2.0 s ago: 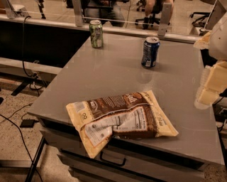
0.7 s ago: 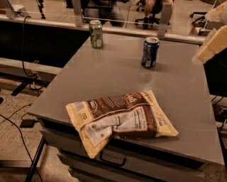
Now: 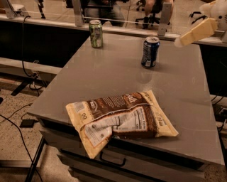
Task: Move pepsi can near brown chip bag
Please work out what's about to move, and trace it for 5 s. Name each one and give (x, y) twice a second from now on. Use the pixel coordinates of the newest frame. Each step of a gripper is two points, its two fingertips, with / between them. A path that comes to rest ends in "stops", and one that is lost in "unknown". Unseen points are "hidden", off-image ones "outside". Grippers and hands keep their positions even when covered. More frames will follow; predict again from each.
blue pepsi can: (150, 52) (150, 52) (150, 52) (150, 52) (150, 52) (150, 52) (150, 52) (150, 51) (152, 47) (153, 46) (153, 48)
robot gripper: (177, 43)/(201, 9) (169, 47)/(192, 9) (162, 45)/(187, 12) (155, 44)/(180, 19) (148, 47)/(172, 28) (147, 50)/(169, 31) (145, 52)/(166, 35) (145, 49)/(153, 38) (147, 45)/(154, 35) (149, 43)/(157, 32) (149, 45)/(157, 34)

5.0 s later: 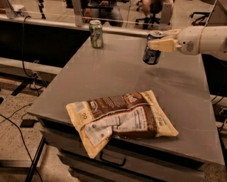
blue pepsi can: (153, 48) (153, 61) (150, 75) (146, 79) (144, 82) (143, 77) (136, 65) stops
brown chip bag: (119, 119) (119, 119) (119, 119) (117, 121) (116, 123) stops
robot gripper: (149, 45)/(157, 34) (150, 60)/(157, 45) (147, 74)/(152, 58) (141, 80)/(146, 62) (137, 83)/(143, 64) (143, 85)/(148, 59) (153, 87)/(160, 52) (154, 87)/(161, 50) (156, 86)/(166, 48) (160, 81)/(173, 42) (161, 80)/(176, 40)

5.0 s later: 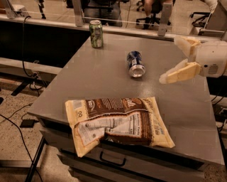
blue pepsi can: (136, 64) (136, 64) (136, 64) (136, 64) (136, 64) (136, 64) (136, 64) (135, 61) (129, 57) (111, 64) (104, 66)
robot gripper: (161, 80)/(176, 40) (161, 77)/(178, 37) (158, 75)/(177, 36) (154, 73)/(174, 36) (145, 73)/(166, 37) (138, 74)/(161, 41) (134, 76)/(159, 44) (134, 70)/(151, 50) (138, 63)/(141, 58) (146, 61)/(147, 57) (154, 60)/(155, 57)

